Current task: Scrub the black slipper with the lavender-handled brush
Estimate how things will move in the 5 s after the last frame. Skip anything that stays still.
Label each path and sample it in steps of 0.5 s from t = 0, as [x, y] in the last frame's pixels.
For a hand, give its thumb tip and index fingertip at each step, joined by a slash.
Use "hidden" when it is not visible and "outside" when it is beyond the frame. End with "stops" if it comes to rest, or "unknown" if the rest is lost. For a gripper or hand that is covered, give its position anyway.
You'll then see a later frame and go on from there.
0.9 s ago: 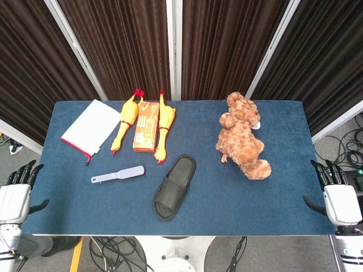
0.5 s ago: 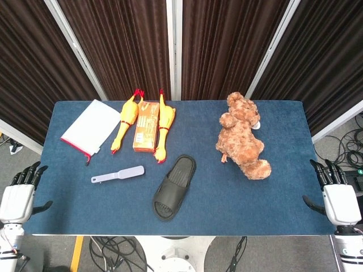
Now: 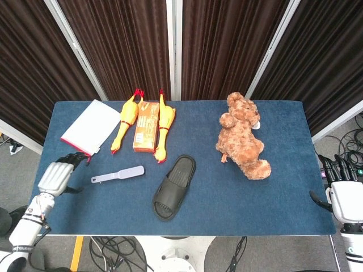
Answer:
lavender-handled brush: [119, 175] [119, 175] [119, 174] [119, 173] [119, 173] [119, 173] [119, 175] [121, 174] [120, 165] [121, 177] [127, 193]
left robot hand: [83, 190]/[89, 156] [94, 185]/[100, 156] [98, 178]/[101, 151] [98, 180]/[101, 157] [100, 186]/[105, 166] [104, 189]/[108, 168] [108, 191]/[112, 172] [115, 184]/[116, 170] [116, 174]/[115, 163] [115, 185]/[117, 173] [118, 199]/[123, 188]
right robot hand: [310, 192]/[319, 155] [313, 193]/[322, 156] [315, 195]/[325, 158] [315, 196]/[325, 160] [315, 196]/[326, 160] [315, 196]/[325, 160] [314, 196]/[325, 160] [315, 196]/[326, 160] [300, 195]/[304, 159] [259, 195]/[245, 164] [210, 187]/[188, 169]

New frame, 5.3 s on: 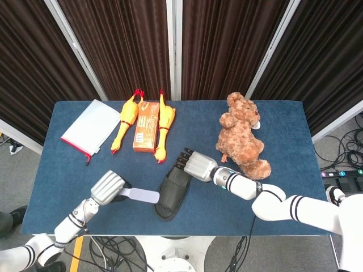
lavender-handled brush: [134, 193] [141, 191] [144, 188] [149, 188] [152, 192] [153, 194] [154, 196] [152, 195] [149, 196] [139, 192] [127, 182]
left robot hand: [124, 198]/[130, 188] [132, 196]/[137, 185] [136, 192]/[141, 182] [142, 192]/[147, 182] [145, 195]/[151, 185] [145, 197]/[152, 187] [146, 199]/[153, 189] [145, 199]/[151, 189] [141, 201]/[147, 190] [130, 196]/[136, 185] [120, 187]/[127, 169]
right robot hand: [187, 175]/[175, 165] [181, 175]/[168, 165] [181, 174]/[169, 165] [182, 175]/[171, 165] [181, 174]/[171, 165] [181, 174]/[171, 165] [181, 174]/[170, 165] [181, 174]/[170, 165] [182, 175]/[171, 165] [183, 172]/[169, 160] [187, 167]/[170, 150]

